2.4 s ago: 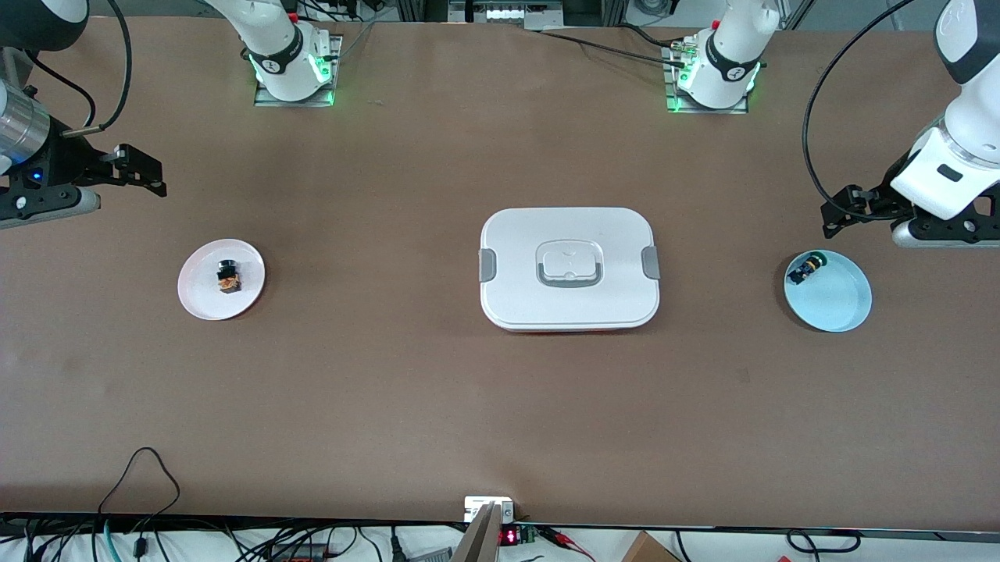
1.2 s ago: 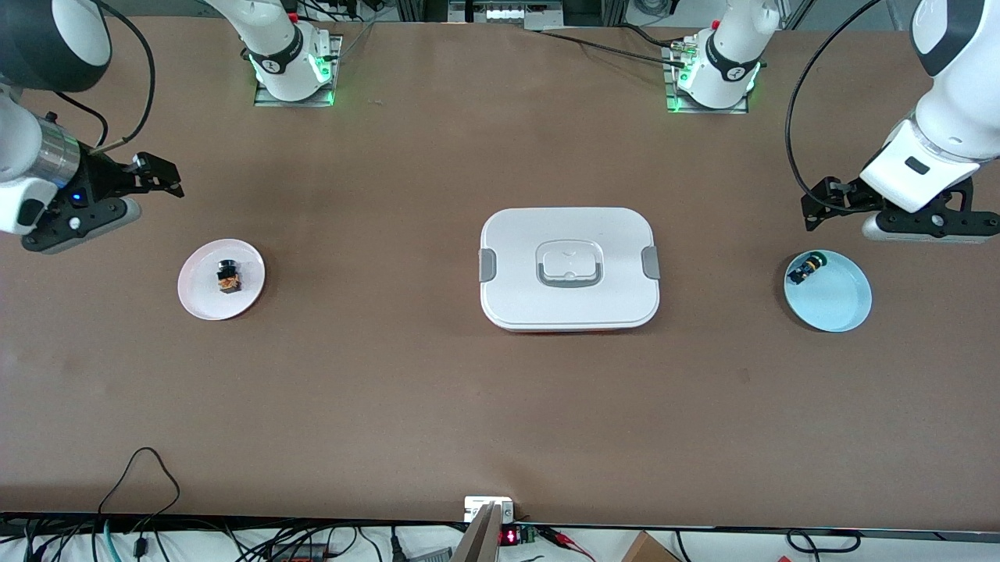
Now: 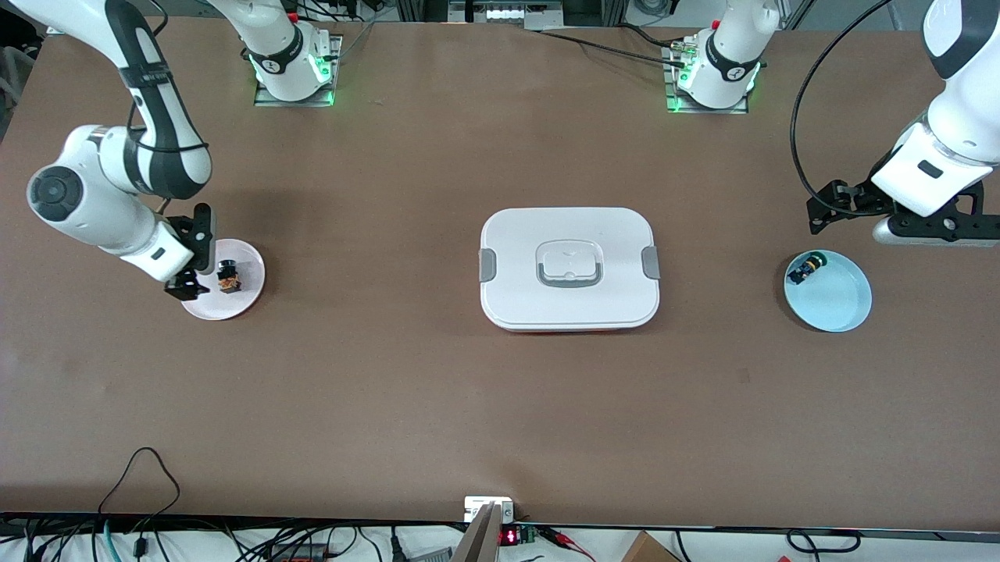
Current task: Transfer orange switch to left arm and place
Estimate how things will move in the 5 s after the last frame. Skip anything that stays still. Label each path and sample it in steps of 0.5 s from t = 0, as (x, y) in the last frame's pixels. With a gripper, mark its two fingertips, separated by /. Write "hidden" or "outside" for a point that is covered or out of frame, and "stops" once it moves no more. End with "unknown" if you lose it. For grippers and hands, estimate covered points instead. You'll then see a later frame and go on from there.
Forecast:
orange and black switch: (228, 276) (228, 276) (228, 276) (228, 276) (228, 276) (228, 276) (231, 277) (244, 276) (333, 260) (431, 232) (497, 206)
robot's left gripper: (813, 229)/(876, 231) (813, 234)/(877, 236) (806, 241)/(869, 243) (802, 259)/(865, 263) (803, 261)/(866, 264) (804, 261)/(867, 264) (804, 261)/(867, 264) (803, 261)/(866, 264) (805, 260)/(868, 263) (738, 243)/(792, 251) (672, 200)/(703, 216)
robot's right gripper: (202, 290)/(204, 249) (217, 287)/(209, 249) (227, 289)/(217, 253) (228, 291)/(220, 255) (229, 294)/(221, 258) (232, 296)/(224, 260) (230, 293)/(225, 267) (246, 286)/(240, 258) (338, 277)/(337, 244) (442, 249)/(444, 212) (507, 230)/(512, 186)

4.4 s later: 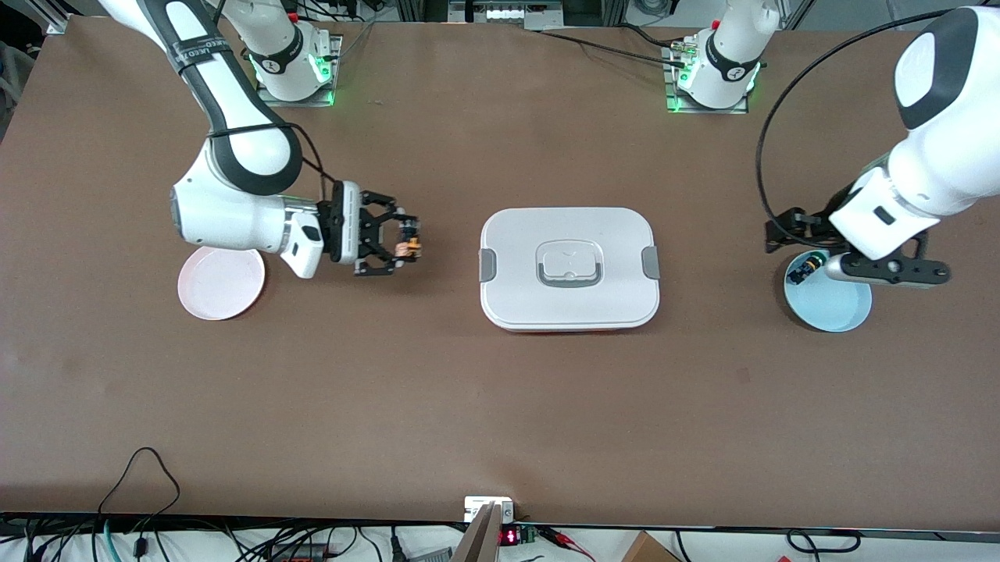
orange and black switch: (408, 240) (488, 210) (519, 196) (531, 191) (542, 190) (555, 191) (561, 190) (563, 190) (564, 190) (567, 195) (579, 207)
robot's left gripper: (767, 247)/(825, 253) (685, 213)/(722, 226) (615, 175)/(641, 196) (562, 177)/(578, 188) (550, 188)/(563, 194) (534, 190)/(541, 193) (529, 187)/(532, 189) (529, 187)/(532, 189) (528, 187)/(529, 187) (530, 188)/(531, 189) (539, 195)/(540, 196)
robot's right gripper: (415, 258)/(416, 222) (493, 235)/(497, 193) (530, 220)/(534, 175) (537, 220)/(541, 174) (551, 217)/(555, 169) (562, 218)/(567, 170) (568, 214)/(573, 166) (568, 214)/(573, 166) (571, 213)/(576, 165) (566, 219)/(572, 165) (530, 248)/(540, 182)

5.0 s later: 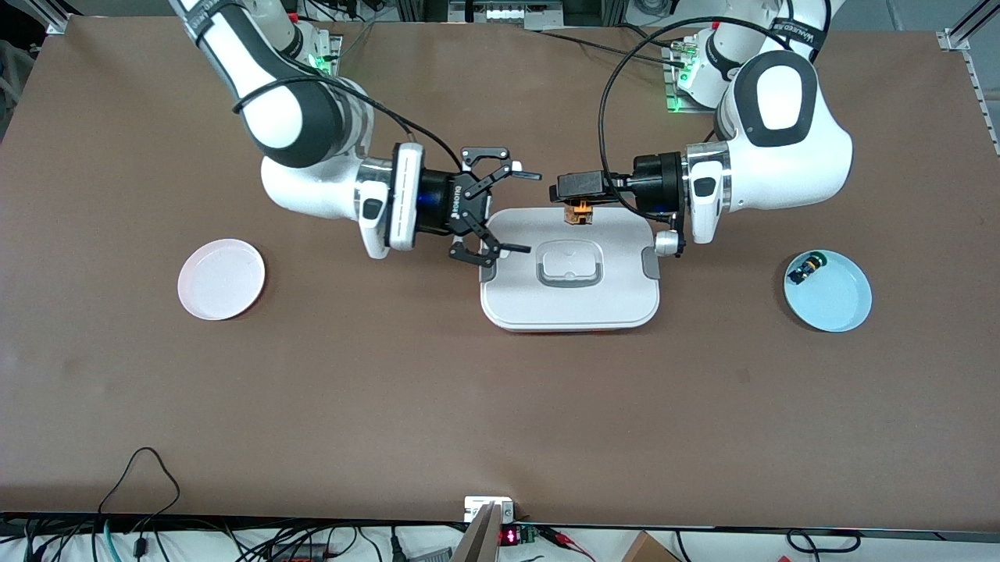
orange and black switch: (578, 206) (621, 227) (689, 266) (755, 280) (814, 292) (845, 297) (852, 300) (840, 303) stops
robot's left gripper: (539, 195)/(540, 196) (586, 223)/(588, 224) (657, 261)/(659, 262) (729, 283)/(732, 284) (806, 291)/(809, 292) (836, 290)/(838, 291) (841, 296)/(844, 297) (828, 299)/(836, 302) (821, 297)/(859, 309) (833, 296)/(876, 311) (849, 274)/(899, 294)
robot's right gripper: (531, 248)/(541, 182) (421, 290)/(433, 224) (285, 307)/(307, 248) (222, 282)/(248, 235) (166, 256)/(204, 222) (138, 220)/(188, 202) (129, 206)/(184, 193) (116, 206)/(173, 193) (114, 213)/(173, 200) (101, 212)/(162, 199) (101, 212)/(162, 199)

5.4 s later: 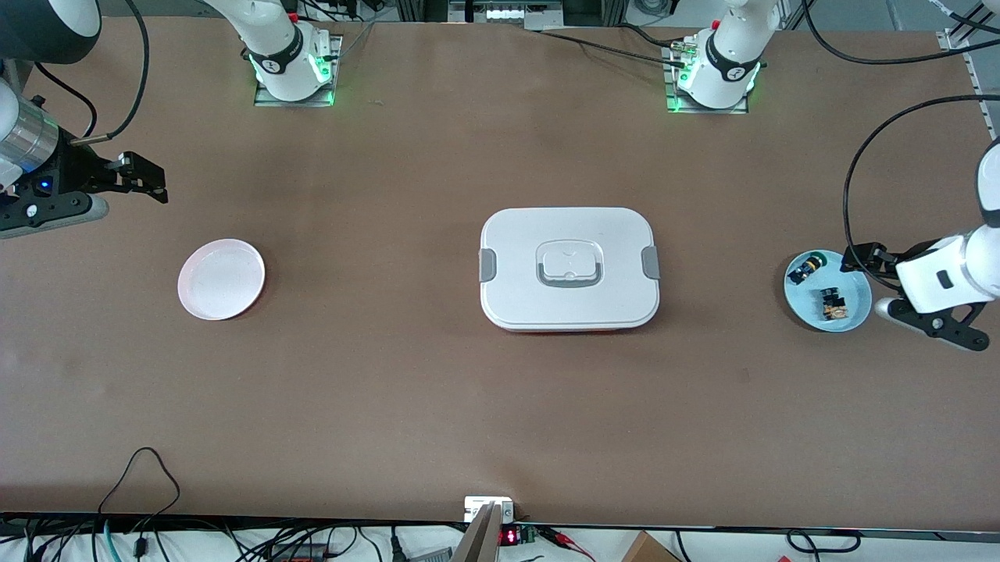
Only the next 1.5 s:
robot's left gripper: (845, 266)/(898, 288) (864, 244)/(929, 264) (856, 229)/(924, 230) (860, 221)/(927, 223)

